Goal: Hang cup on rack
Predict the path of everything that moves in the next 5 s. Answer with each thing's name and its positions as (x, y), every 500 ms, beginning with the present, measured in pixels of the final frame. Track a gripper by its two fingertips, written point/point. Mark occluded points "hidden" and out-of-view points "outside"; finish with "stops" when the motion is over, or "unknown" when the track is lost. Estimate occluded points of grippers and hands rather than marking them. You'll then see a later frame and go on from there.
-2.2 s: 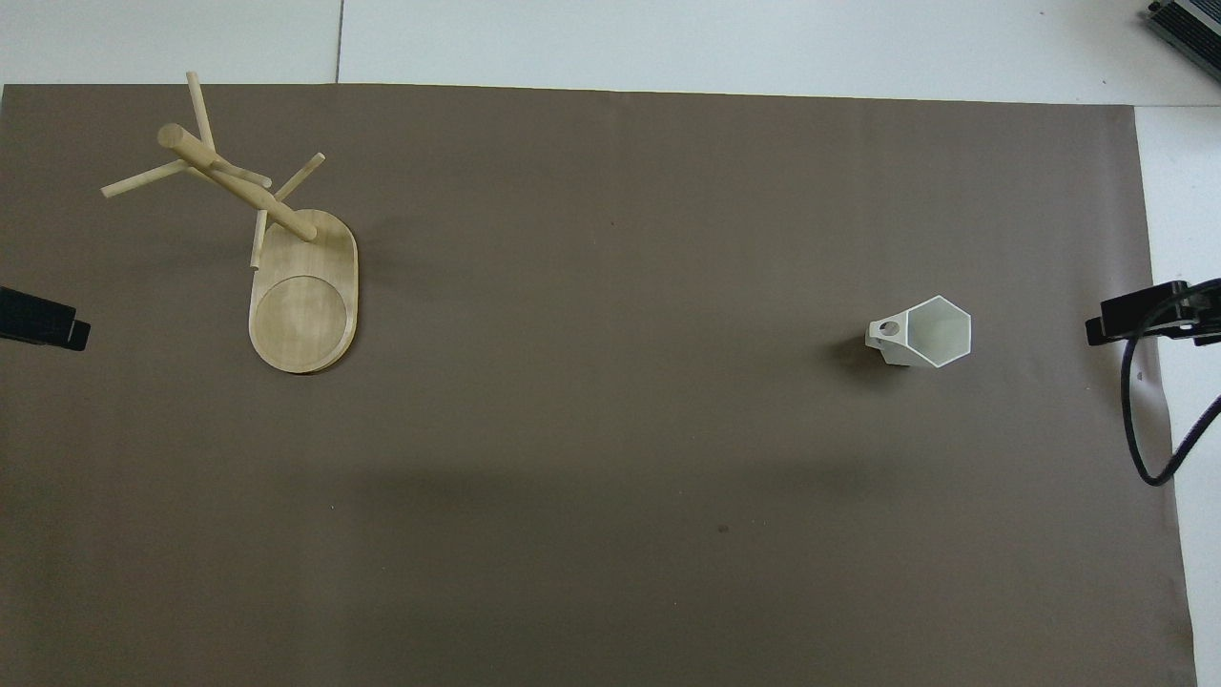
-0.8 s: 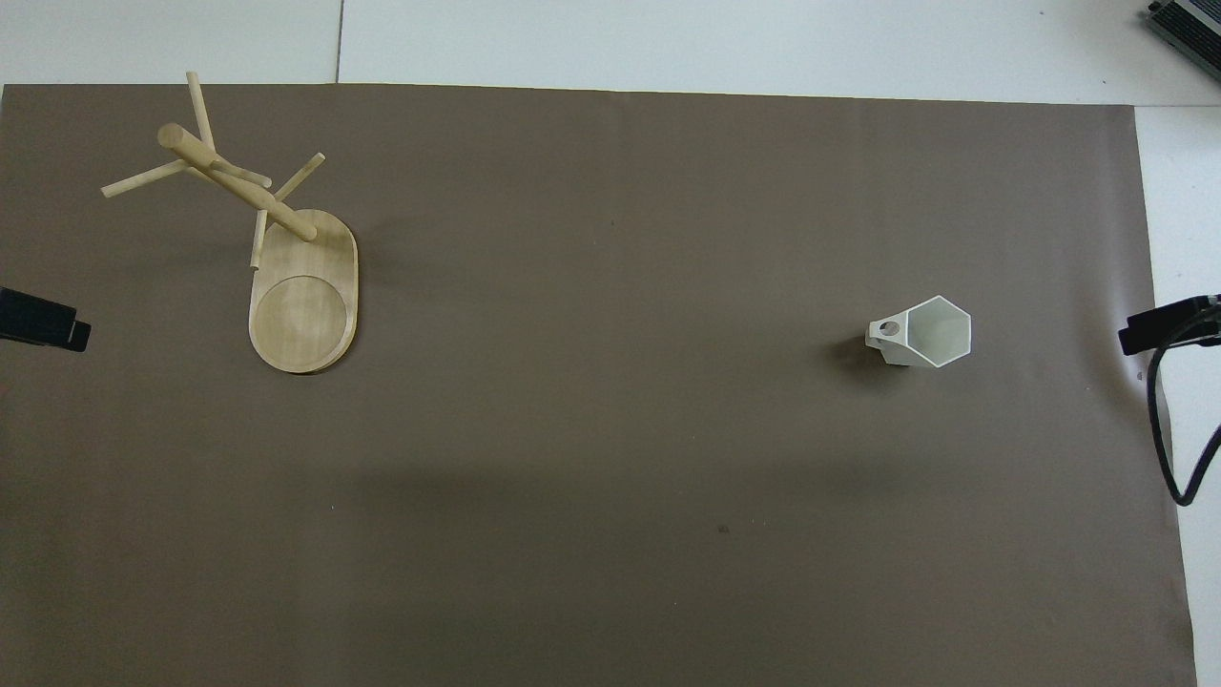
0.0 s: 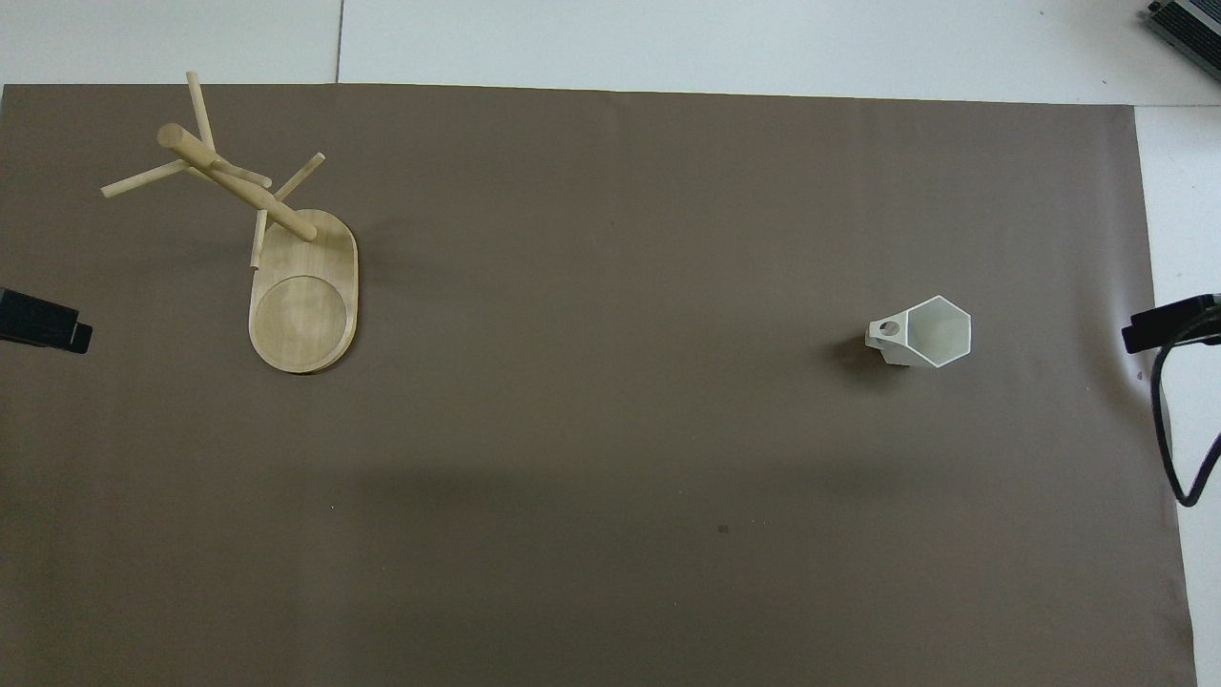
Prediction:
robot's left gripper: (74, 337)/outside (75, 339)/outside (76, 342)/outside (75, 343)/outside (75, 343)/outside (75, 343)/outside (75, 343)/outside (76, 343)/outside (82, 345)/outside (86, 355)/outside (89, 358)/outside
robot's right gripper: outside/(1134, 340) outside/(1135, 339) outside/(1135, 339) outside/(1135, 339) outside/(1124, 336) outside/(1129, 336) (1219, 304)/(1117, 312) (1122, 317)/(1035, 324) (1061, 318)/(985, 325) (1026, 321)/(953, 325) (1011, 324)/(941, 323)

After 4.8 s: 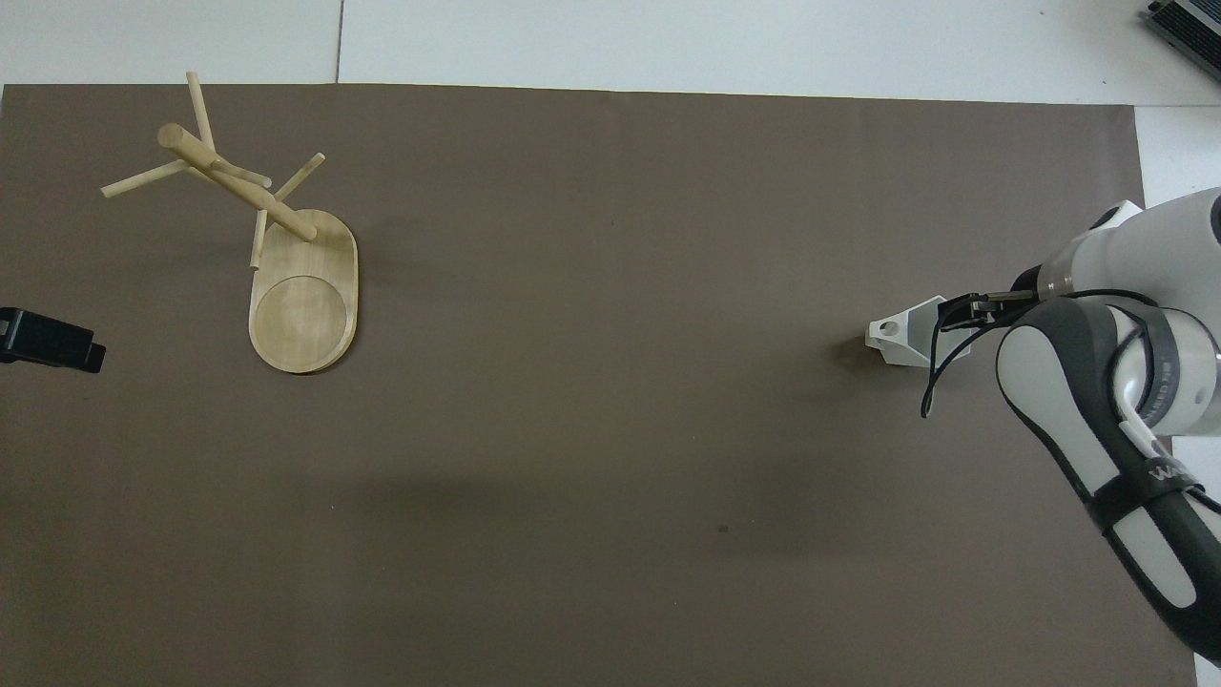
white hexagonal cup: (923, 332) (923, 332) (923, 332) (923, 332) (923, 331) (923, 330) (890, 291) (796, 276) (642, 333) (487, 369) (390, 366)
robot's left gripper: (87, 357)/outside (90, 359)/outside (94, 359)/outside (97, 359)/outside (98, 359)/outside (101, 359)/outside (103, 361)/outside (114, 352)/(5, 341) (124, 346)/(15, 343) (180, 328)/(83, 359) (236, 319)/(161, 390)
robot's right gripper: (1013, 322)/(942, 323) (1006, 330)/(940, 323) (995, 333)/(934, 327) (977, 334)/(942, 331) (961, 333)/(956, 332) (959, 331)/(956, 331) (946, 297)/(943, 296) (838, 262)/(835, 261) (686, 331)/(683, 332) (553, 367)/(549, 367) (442, 370)/(438, 370)

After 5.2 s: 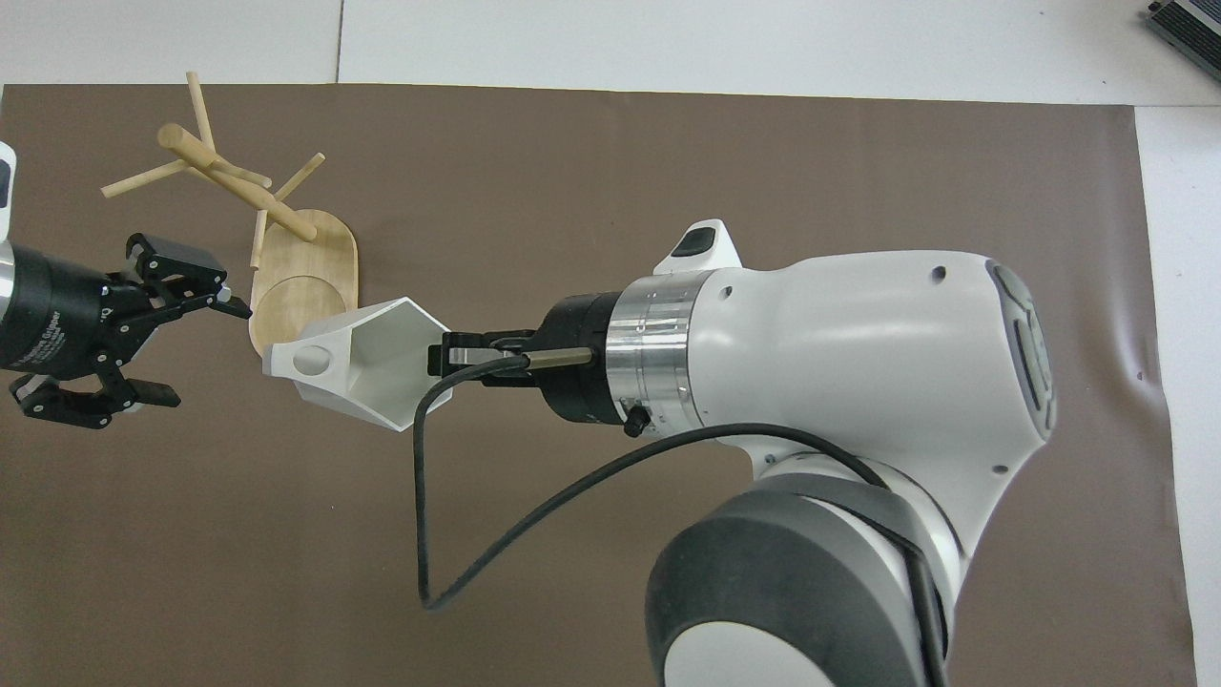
white hexagonal cup: (364, 363) (369, 342) (355, 327) (353, 322) (353, 322) (353, 322) (353, 321) (357, 309) (356, 304) (351, 278) (342, 245)
robot's left gripper: (238, 310)/(172, 391) (255, 286)/(217, 387) (300, 279)/(277, 382) (305, 266)/(287, 373) (313, 251)/(300, 360) (317, 248)/(309, 357) (324, 247)/(319, 357) (332, 267)/(329, 343) (329, 265)/(329, 341) (325, 260)/(330, 335) (303, 241)/(328, 305)
robot's right gripper: (440, 359)/(436, 358) (441, 344)/(437, 343) (426, 328)/(422, 328) (423, 324)/(419, 324) (423, 324)/(419, 324) (423, 324)/(419, 324) (423, 324)/(419, 324) (428, 313)/(424, 312) (431, 316)/(416, 313) (441, 318)/(402, 311) (466, 305)/(399, 290)

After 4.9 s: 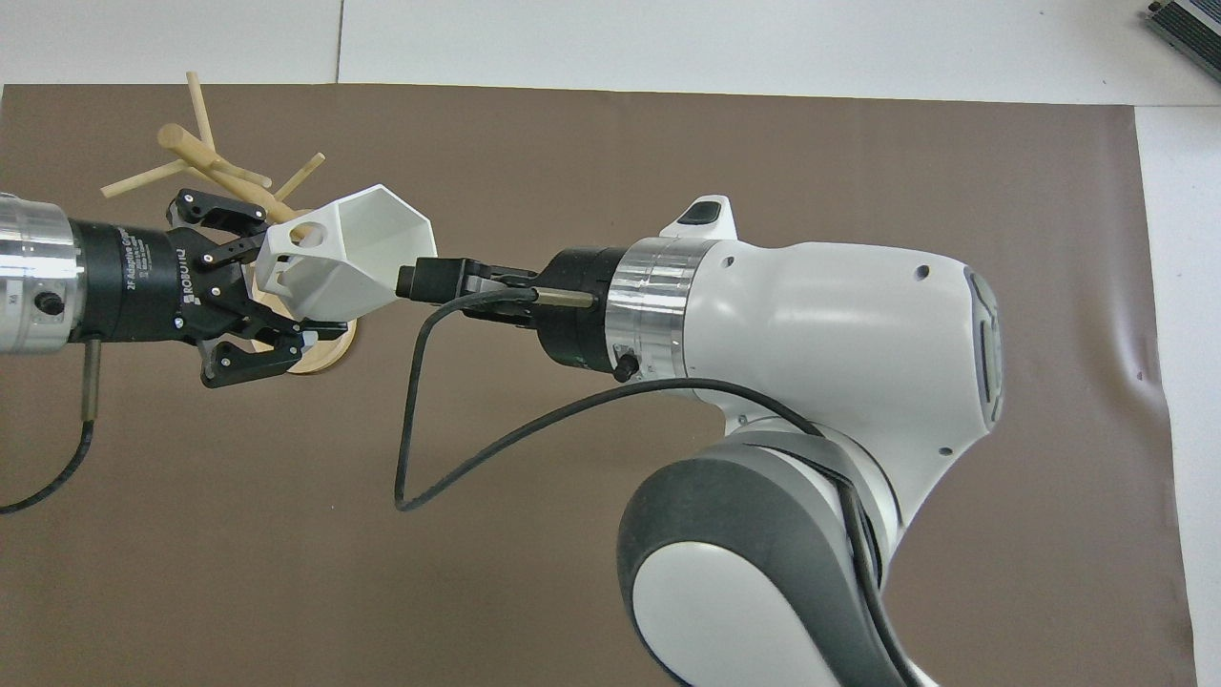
white hexagonal cup: (347, 254) (305, 183) (318, 164) (314, 168) (298, 176) (273, 178) (271, 180) stops
robot's left gripper: (314, 255)/(334, 321) (273, 216)/(313, 259) (290, 207)/(335, 232) (291, 214)/(338, 230) (275, 223)/(321, 235) (257, 227)/(303, 234) (256, 228)/(302, 233) (257, 234)/(303, 236) (253, 236)/(298, 237) (256, 240)/(300, 241) (239, 239)/(303, 240)
robot's right gripper: (462, 298)/(403, 285) (482, 313)/(392, 294) (560, 286)/(476, 271) (833, 243)/(751, 245) (1018, 241)/(930, 244) (1120, 248)/(1029, 240) (1151, 267)/(1060, 256) (1163, 312)/(1069, 299) (1189, 337)/(1091, 324) (1163, 340)/(1061, 330) (1165, 321)/(1064, 314)

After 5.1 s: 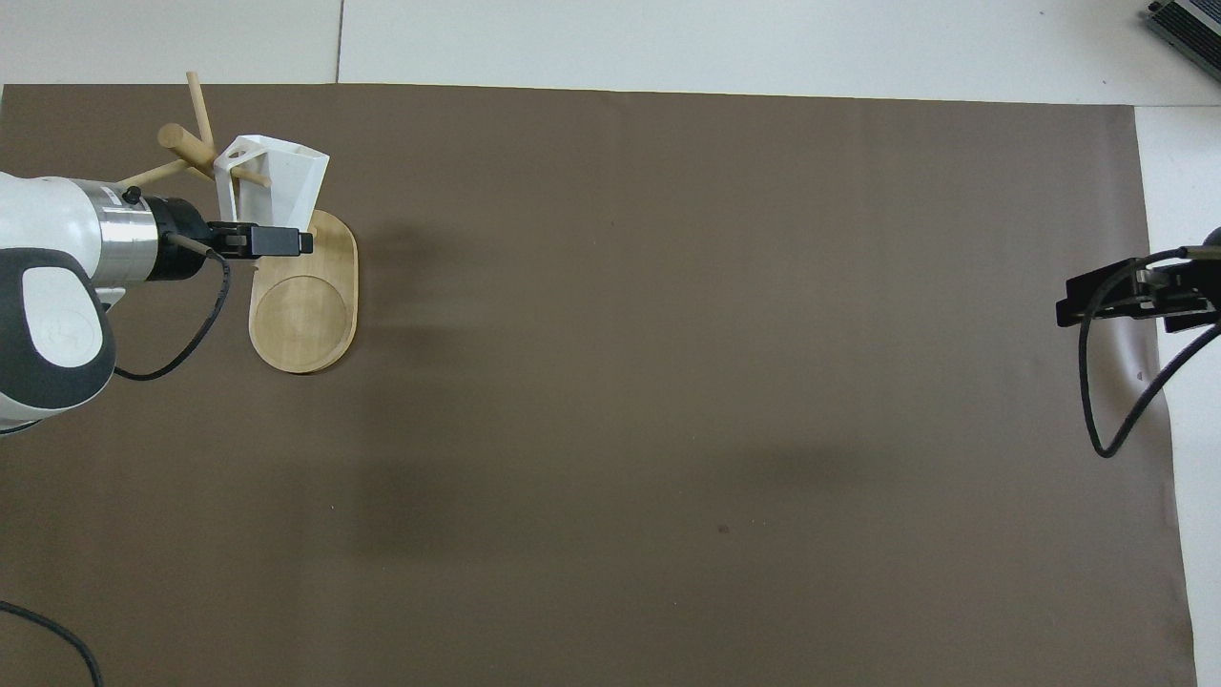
robot's left gripper: (239, 239)/(304, 241) (244, 246)/(307, 250) (223, 256)/(288, 266) (155, 265)/(219, 302) (154, 263)/(185, 345) (160, 265)/(143, 357) (154, 279)/(94, 349) (143, 267)/(53, 298) (133, 279)/(24, 282) (109, 321)/outside (77, 335)/outside
robot's right gripper: (1165, 320)/(1064, 315) (1168, 317)/(1067, 311) (1196, 316)/(1093, 308) stops

